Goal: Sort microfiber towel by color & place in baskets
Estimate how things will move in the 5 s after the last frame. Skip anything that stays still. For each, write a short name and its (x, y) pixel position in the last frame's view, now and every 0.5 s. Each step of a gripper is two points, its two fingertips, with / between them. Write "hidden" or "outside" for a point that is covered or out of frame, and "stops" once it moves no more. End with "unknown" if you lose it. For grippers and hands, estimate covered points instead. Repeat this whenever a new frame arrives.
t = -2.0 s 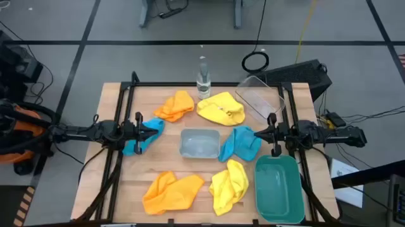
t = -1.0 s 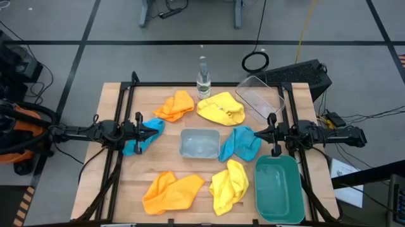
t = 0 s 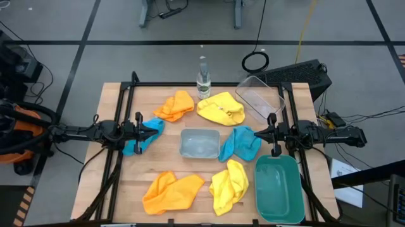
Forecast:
robot's right gripper: (254, 135)/(254, 135) (254, 134)/(254, 134) (265, 122)/(265, 122) (260, 113)/(260, 113) (244, 120)/(244, 120) (241, 128)/(241, 128) (243, 134)/(243, 132) (240, 140)/(243, 128) (237, 146)/(239, 134) (237, 146)/(240, 135) (236, 143)/(236, 142)

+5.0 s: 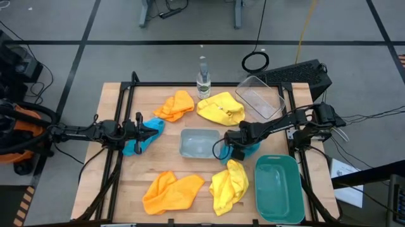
blue microfiber towel: (240, 145) (240, 144) (218, 146) (207, 147) (198, 148) (189, 149) (189, 150) (188, 151) (186, 151) (187, 154) (189, 155)
robot's left gripper: (158, 131)/(158, 133) (157, 131)/(157, 132) (153, 131)/(152, 133) (158, 129)/(153, 141) (180, 145)/(176, 158) (188, 144)/(186, 158) (186, 156)/(186, 157) (182, 153)/(182, 153) (183, 152)/(183, 153) (184, 154)/(184, 154) (185, 161)/(185, 161)
robot's right gripper: (236, 143)/(236, 142) (238, 140)/(238, 140) (223, 143)/(223, 143) (191, 151)/(192, 151) (187, 148)/(187, 148) (184, 150)/(185, 148) (185, 157)/(188, 147) (203, 162)/(208, 152) (188, 167)/(191, 159) (185, 171)/(188, 161) (182, 165)/(187, 151)

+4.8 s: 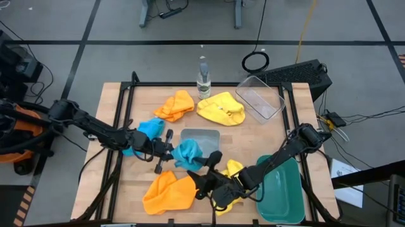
blue microfiber towel: (188, 155) (191, 156) (193, 157) (194, 153) (195, 147) (195, 140) stops
robot's left gripper: (185, 158)/(185, 158) (185, 160)/(185, 162) (183, 163)/(178, 175) (177, 148)/(174, 160) (174, 140)/(174, 153) (174, 140)/(173, 152) (174, 141)/(174, 153) (175, 142)/(175, 154) (167, 134)/(168, 146) (152, 124)/(157, 133) (146, 131)/(152, 138)
robot's right gripper: (187, 169)/(192, 156) (181, 160)/(184, 150) (186, 161)/(187, 160) (200, 153)/(201, 152) (190, 139)/(190, 138) (190, 139)/(191, 136) (189, 148)/(193, 139) (201, 158)/(204, 148) (209, 173)/(212, 164) (207, 171)/(210, 163) (204, 163)/(206, 156)

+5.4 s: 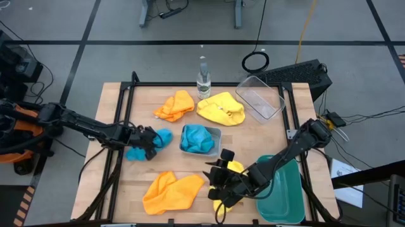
blue microfiber towel: (150, 144) (161, 145) (170, 147) (172, 152) (172, 157) (174, 159) (176, 161) (178, 165) (183, 168) (185, 167) (186, 165)
robot's left gripper: (155, 143)/(156, 145) (163, 144)/(163, 145) (170, 146)/(170, 147) (172, 150)/(172, 152) (176, 159)/(176, 161) (176, 161)/(174, 166) (173, 165)/(169, 175) (168, 164)/(164, 175) (173, 171)/(169, 182) (184, 163)/(182, 182) (185, 160)/(186, 168)
robot's right gripper: (203, 171)/(206, 163) (203, 172)/(206, 165) (188, 169)/(191, 160) (177, 173)/(183, 155) (173, 164)/(179, 146) (172, 163)/(176, 149) (175, 160)/(176, 157) (179, 162)/(179, 159) (183, 168)/(183, 165) (185, 167)/(185, 165) (187, 169)/(188, 166)

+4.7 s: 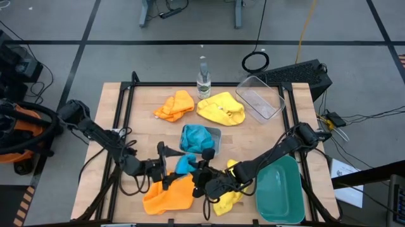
blue microfiber towel: (185, 165) (187, 165) (191, 159) (196, 153) (201, 148) (203, 142) stops
robot's left gripper: (185, 154)/(187, 171) (186, 165)/(186, 166) (187, 164)/(187, 167) (184, 161)/(184, 169) (172, 146)/(176, 160) stops
robot's right gripper: (186, 167)/(186, 164) (187, 171)/(188, 166) (180, 171)/(183, 158) (182, 165)/(182, 162) (201, 150)/(201, 148) (213, 136)/(214, 134) (203, 141)/(203, 140) (202, 144)/(203, 142) (206, 146)/(208, 138) (213, 148)/(214, 140) (203, 142)/(203, 141)

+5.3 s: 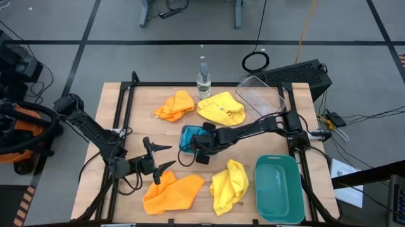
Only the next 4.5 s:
small orange microfiber towel: (175, 107) (175, 107) (175, 107) (175, 107) (175, 107) (175, 107) (175, 106) (175, 110) (174, 123) (173, 147)
robot's left gripper: (172, 147)/(176, 161) (172, 147)/(176, 161) (170, 135)/(176, 147) (174, 119)/(178, 130) (168, 110)/(172, 120) (172, 111)/(174, 122) (173, 118)/(173, 118) (168, 115)/(168, 116) (165, 123)/(165, 124) (163, 146)/(163, 147)
robot's right gripper: (198, 143)/(199, 143) (200, 145)/(200, 144) (206, 153)/(206, 153) (212, 171)/(212, 171) (210, 173)/(210, 173) (210, 173)/(210, 173) (209, 173)/(209, 173) (203, 167)/(203, 167) (195, 162)/(195, 161) (190, 162)/(193, 154)

